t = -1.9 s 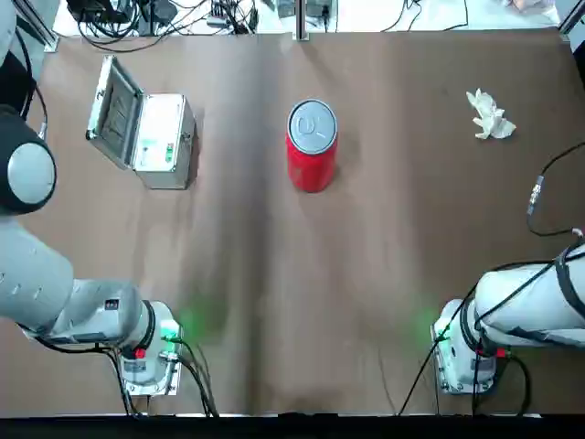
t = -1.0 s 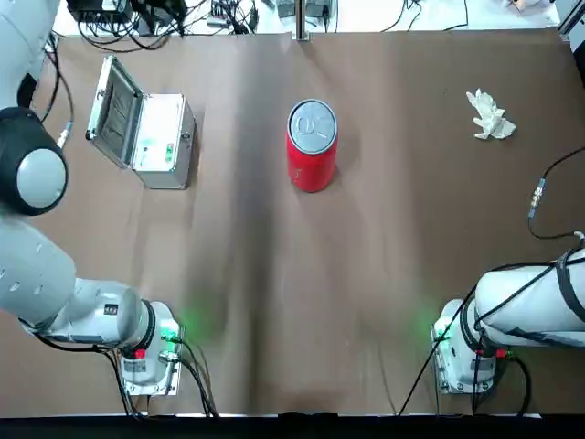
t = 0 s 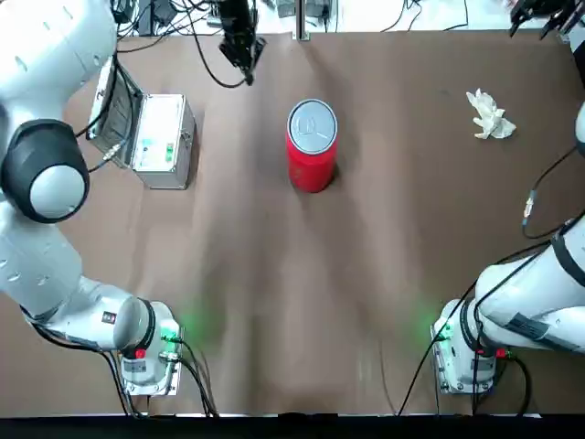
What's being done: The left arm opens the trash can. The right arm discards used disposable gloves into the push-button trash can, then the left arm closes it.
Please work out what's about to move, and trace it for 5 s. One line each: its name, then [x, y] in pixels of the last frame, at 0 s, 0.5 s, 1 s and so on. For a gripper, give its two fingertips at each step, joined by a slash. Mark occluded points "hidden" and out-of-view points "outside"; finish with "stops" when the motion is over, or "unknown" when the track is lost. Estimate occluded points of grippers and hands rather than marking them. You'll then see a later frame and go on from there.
white disposable glove: [490, 116] [490, 116] [490, 116] [490, 116] [490, 116] [487, 113] [484, 110] [482, 103] [485, 81] [482, 61] [474, 53]
left gripper: [248, 83]/[251, 84] [291, 97]/[295, 97] [316, 107]/[320, 107] [325, 113]/[329, 113] [326, 119]/[330, 119] [327, 121]/[330, 121] [327, 122]/[331, 122] [327, 124]/[331, 124] [327, 124]/[331, 124] [327, 123]/[331, 123] [326, 119]/[330, 119]
right gripper: [510, 37]/[540, 39] [493, 78]/[519, 79] [489, 107]/[509, 108] [488, 119]/[500, 122] [484, 123]/[490, 126] [483, 117]/[488, 120] [482, 111]/[487, 114] [482, 101]/[486, 104] [487, 75]/[492, 78] [485, 53]/[489, 56] [477, 42]/[482, 45]

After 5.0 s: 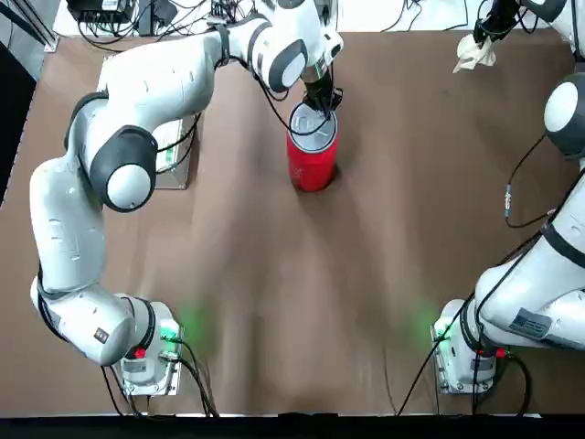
white disposable glove: [474, 53] [469, 48] [444, 38] [400, 49] [356, 69] [339, 90] [333, 108] [326, 110] stops
left gripper: [326, 119]/[330, 119] [312, 101]/[318, 101] [278, 63]/[300, 62] [216, 35]/[249, 41] [166, 23]/[201, 26] outside outside outside outside outside outside
right gripper: [477, 42]/[482, 45] [472, 37]/[476, 40] [448, 27]/[452, 29] [403, 38]/[407, 40] [357, 60]/[362, 62] [339, 82]/[344, 84] [329, 101]/[333, 103] [321, 104]/[325, 106] stops

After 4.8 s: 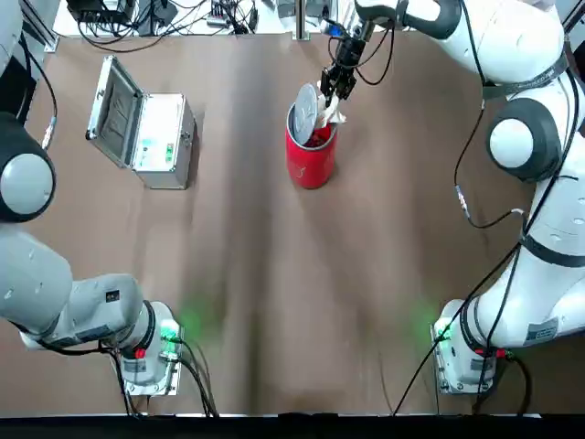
white disposable glove: [329, 109] [325, 111] [322, 113] [318, 115] hidden hidden hidden hidden hidden hidden hidden
left gripper: outside outside outside outside outside outside outside [283, 102]/[292, 101] [295, 97]/[299, 97] [307, 94]/[311, 93] [313, 97]/[316, 96]
right gripper: [324, 105]/[329, 107] [322, 105]/[328, 108] [320, 104]/[328, 109] [318, 103]/[327, 111] [321, 103]/[330, 111] [365, 75]/[380, 83] [416, 44]/[437, 50] [466, 12]/[494, 18] outside outside outside

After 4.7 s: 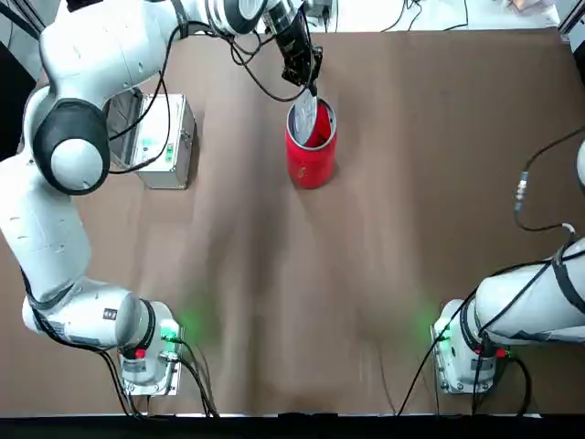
left gripper: [313, 95]/[316, 94] [313, 98]/[317, 97] [313, 102]/[317, 101] [313, 104]/[317, 103] [312, 106]/[316, 105] [315, 112]/[319, 111] [321, 117]/[324, 116] [324, 121]/[327, 120] [325, 124]/[329, 123] stops

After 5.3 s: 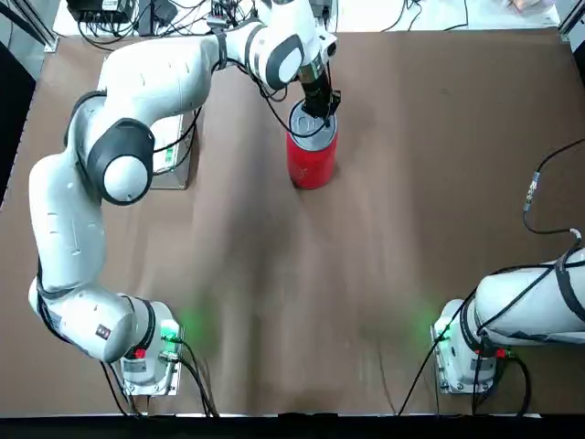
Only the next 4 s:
left gripper: [326, 126]/[330, 125] [326, 126]/[330, 125] [325, 123]/[329, 123] [311, 110]/[317, 108] [286, 92]/[299, 90] [236, 65]/[263, 63] [187, 40]/[216, 41] outside outside

